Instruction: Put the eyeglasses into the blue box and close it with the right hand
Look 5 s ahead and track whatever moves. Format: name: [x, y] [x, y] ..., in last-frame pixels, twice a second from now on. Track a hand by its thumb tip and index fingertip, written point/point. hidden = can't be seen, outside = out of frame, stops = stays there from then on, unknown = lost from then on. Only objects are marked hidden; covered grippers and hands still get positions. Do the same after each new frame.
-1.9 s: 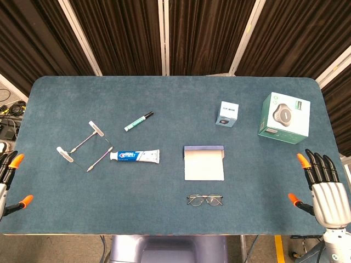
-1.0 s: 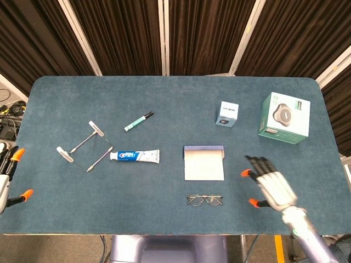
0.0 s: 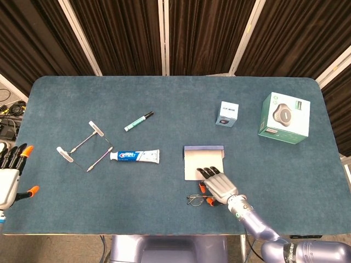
wire-frame eyeglasses: [205, 200] [205, 200] [205, 200] [204, 198] [203, 183] [202, 167] [203, 157] [204, 157] stops
left robot hand: [38, 187]/[32, 146] [37, 187]/[31, 146] [37, 187]/[31, 146] [37, 187]/[31, 146] [36, 186]/[29, 145] [34, 185]/[25, 144] [32, 184]/[24, 143] [33, 184]/[24, 143] [32, 183]/[23, 143] stops
right robot hand: [207, 199]/[204, 192] [206, 200]/[202, 193] [206, 201]/[204, 196] [204, 198]/[204, 195] [203, 184]/[202, 181] [201, 167]/[201, 164] [203, 156]/[202, 154] [202, 158]/[195, 134] [202, 164]/[191, 133] [203, 159]/[194, 127] [203, 154]/[196, 121]

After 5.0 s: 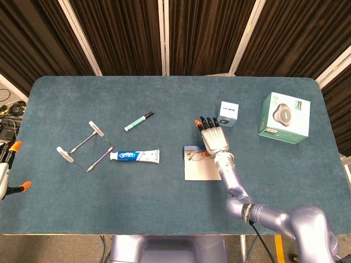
wire-frame eyeglasses: [206, 156] [206, 156] [206, 156] [206, 156] [206, 155] [205, 154] [204, 150] [202, 144] [202, 148] [203, 165] [204, 180]
blue glasses box: [204, 163] [204, 163] [204, 163] [204, 163] [204, 162] [204, 162] [202, 157] [201, 148] [201, 150] [202, 166] [202, 180]
left robot hand: [30, 182]/[21, 142] [32, 183]/[23, 142] [32, 184]/[23, 143] [33, 185]/[24, 144] [33, 185]/[25, 144] [33, 185]/[25, 144] [33, 185]/[25, 144] [34, 184]/[26, 143] [34, 184]/[26, 143] [35, 185]/[27, 144] [37, 185]/[30, 145]
right robot hand: [203, 153]/[196, 121] [202, 164]/[189, 133] [207, 178]/[197, 158] [207, 182]/[198, 164] [207, 181]/[198, 164] [207, 180]/[199, 163] [206, 174]/[200, 160] [205, 162]/[200, 153] [209, 162]/[206, 156] [215, 175]/[211, 170] [217, 186]/[211, 180]

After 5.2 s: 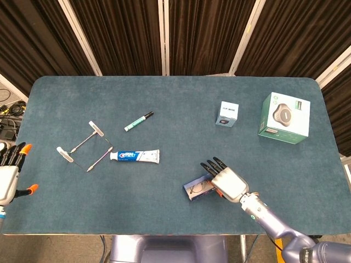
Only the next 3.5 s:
blue glasses box: [202, 185] [198, 187] [195, 187] stops
right robot hand: [217, 190]/[210, 182] [210, 187]/[202, 179] [201, 181]/[182, 159] [201, 181]/[179, 152] [212, 195]/[186, 169] [205, 193]/[185, 173] [204, 191]/[187, 174] [207, 192]/[184, 168]

